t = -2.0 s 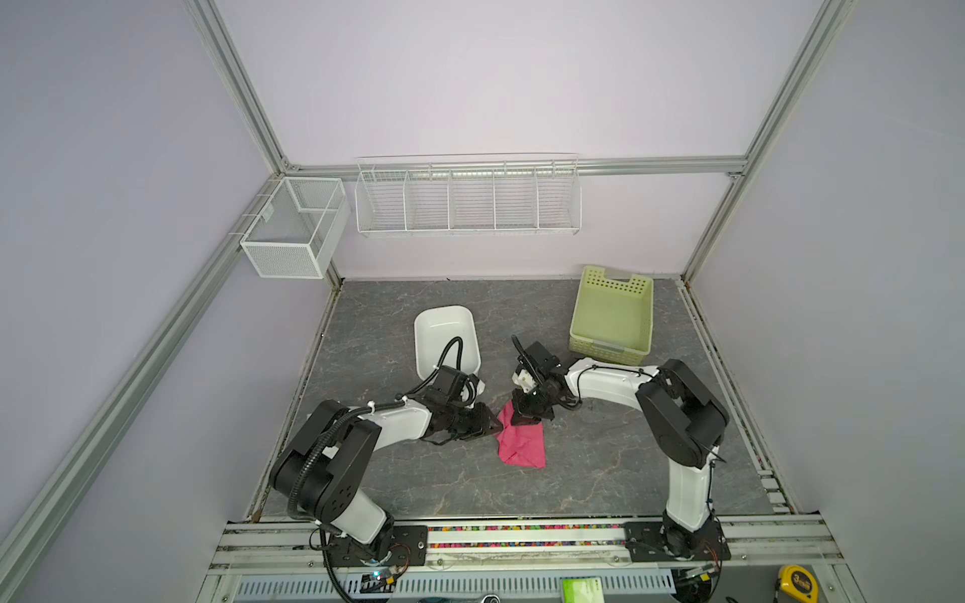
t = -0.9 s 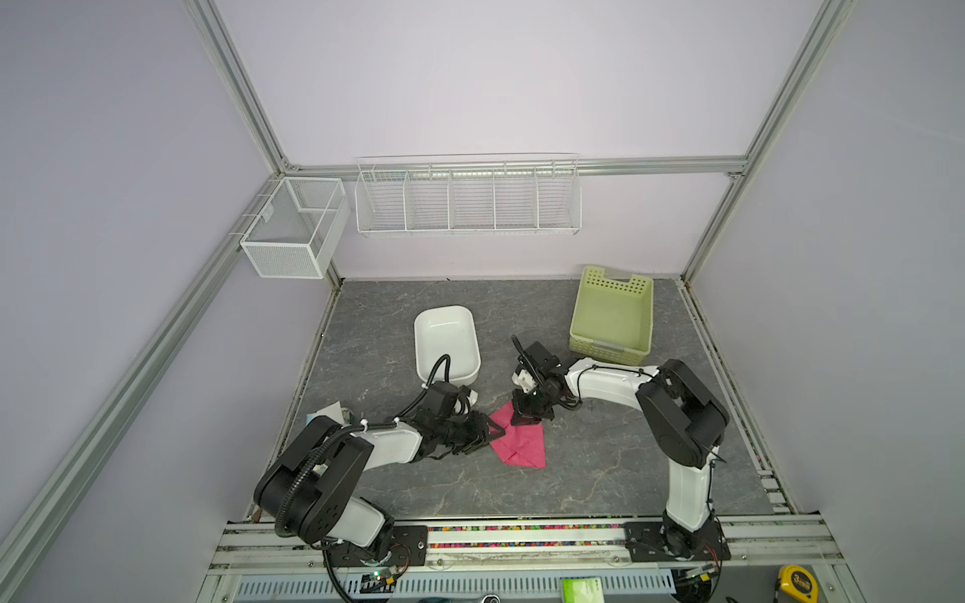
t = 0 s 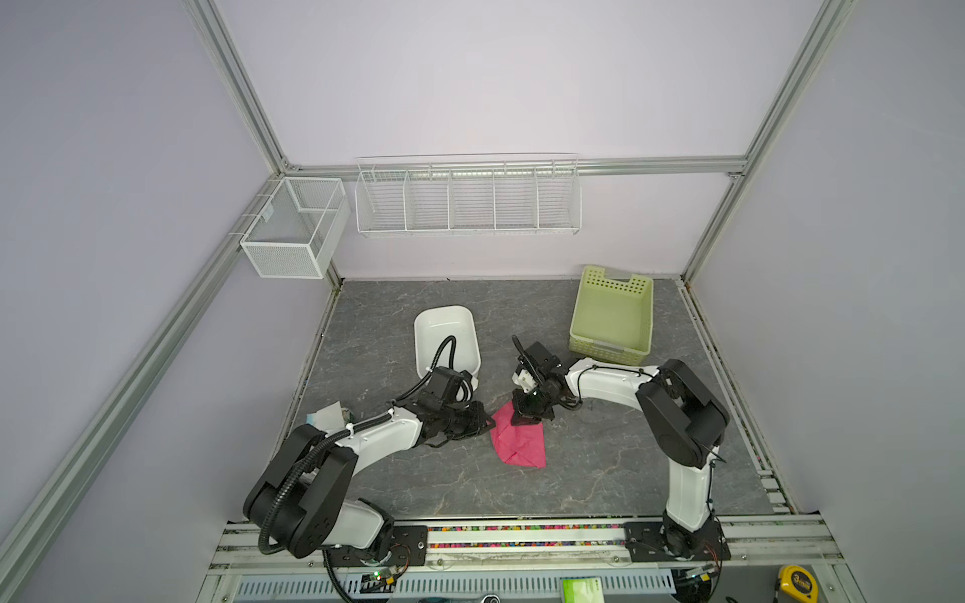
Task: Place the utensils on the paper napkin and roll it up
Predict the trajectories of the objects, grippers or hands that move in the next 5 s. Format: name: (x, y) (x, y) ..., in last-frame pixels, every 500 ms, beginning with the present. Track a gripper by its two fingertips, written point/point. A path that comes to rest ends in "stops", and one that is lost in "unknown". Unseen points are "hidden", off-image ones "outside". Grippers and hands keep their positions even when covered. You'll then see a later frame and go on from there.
right gripper: (511, 422)/(517, 425) (507, 421)/(513, 424) (507, 418)/(512, 421) (507, 415)/(512, 419) (507, 418)/(512, 422) (509, 441)/(514, 446) (512, 447)/(515, 452) stops

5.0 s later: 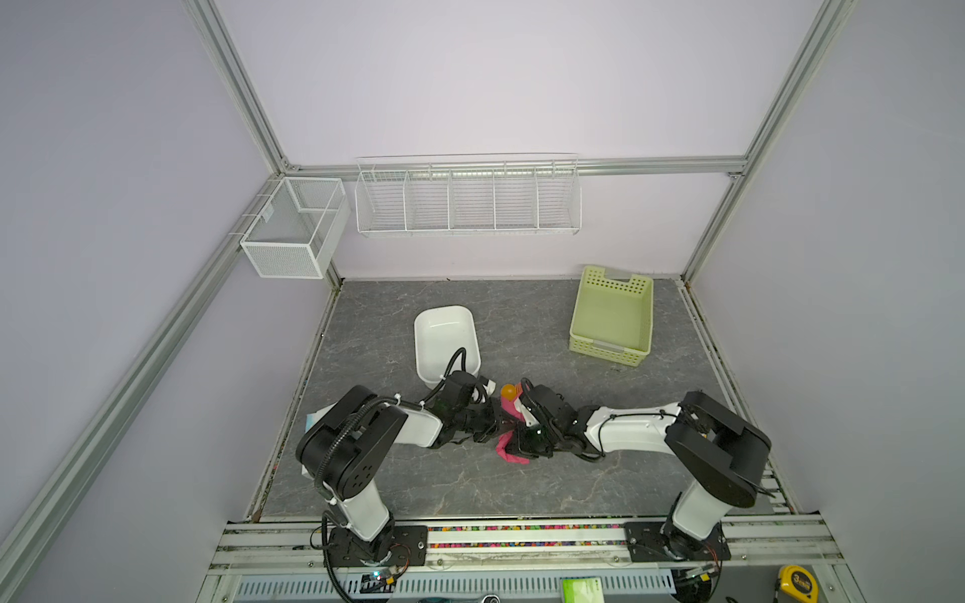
left gripper: (511, 427)/(510, 421) (517, 426)/(515, 420) (523, 425)/(520, 419) (525, 428)/(523, 422) (526, 430)/(526, 424) (528, 433)/(528, 427) (532, 431)/(531, 425) (537, 424)/(533, 418) stops
right gripper: (505, 448)/(510, 454) (513, 452)/(518, 458) (522, 457)/(526, 461) (519, 457)/(524, 462) (516, 458)/(521, 462) (514, 458)/(519, 463) (517, 459)/(521, 463) (528, 459)/(533, 463) stops

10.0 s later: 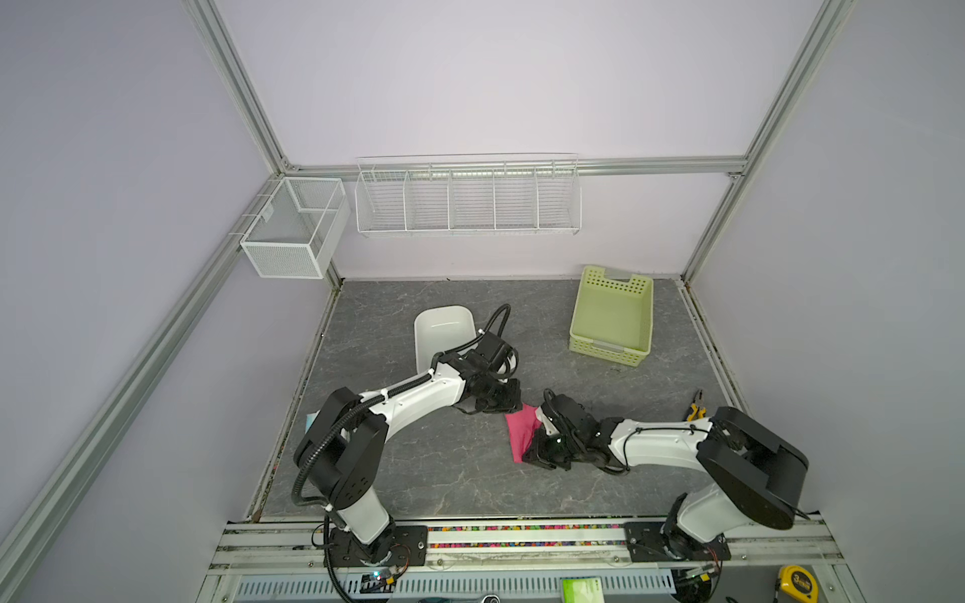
left gripper: (520, 410)/(519, 404) (516, 428)/(516, 422) (523, 430)/(522, 424) (525, 429)/(523, 424) (526, 428)/(525, 424) (522, 429)/(521, 424) (519, 429)/(517, 425) (513, 434)/(512, 429) (507, 440)/(507, 434) stops
right gripper: (523, 457)/(528, 463) (519, 457)/(523, 463) (519, 458)/(523, 464) (523, 444)/(527, 450) (528, 430)/(531, 436) (524, 438)/(528, 443) (520, 446)/(524, 451) (518, 449)/(522, 454) (516, 449)/(520, 454) (515, 442)/(520, 447) (511, 433)/(517, 439)

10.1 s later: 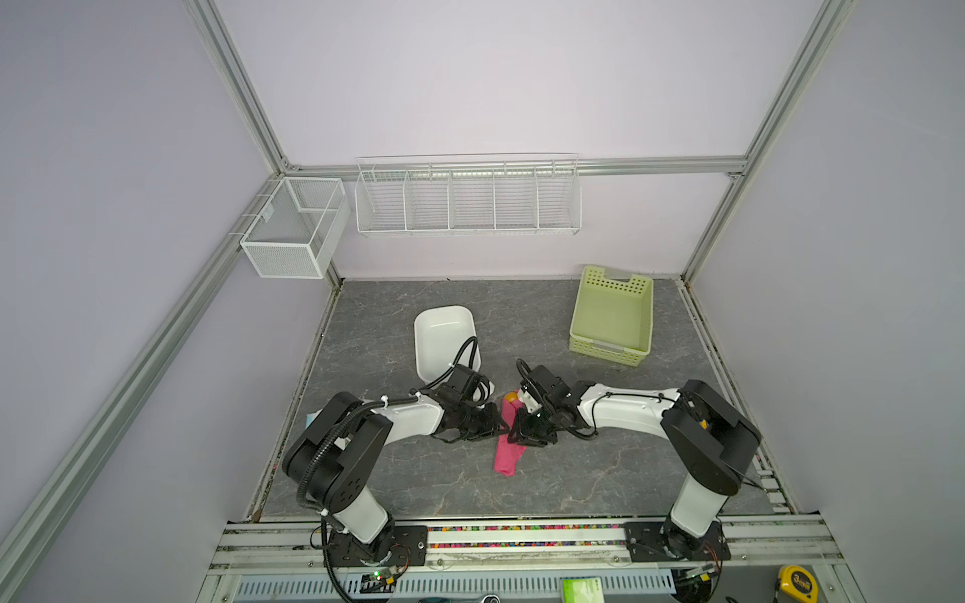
pink paper napkin: (510, 434) (508, 429) (514, 387) (520, 335) (529, 320) (533, 321) (534, 321) (532, 320) (529, 319) stops
orange plastic spoon: (510, 422) (503, 415) (505, 373) (509, 324) (514, 308) stops
left gripper: (510, 431)/(507, 425) (503, 425)/(502, 419) (506, 387)/(505, 381) (510, 341)/(511, 335) (518, 329)/(518, 323) (521, 330)/(521, 324) (522, 330)/(522, 324) (526, 329)/(526, 323) (534, 328)/(533, 322) (541, 325)/(540, 319) (541, 323)/(540, 317)
right gripper: (508, 437)/(513, 443) (516, 426)/(523, 432) (533, 401)/(538, 407) (554, 373)/(555, 379) (557, 354)/(555, 366) (558, 346)/(552, 365) (558, 348)/(549, 372) (558, 348)/(549, 371) (554, 347)/(546, 369) stops

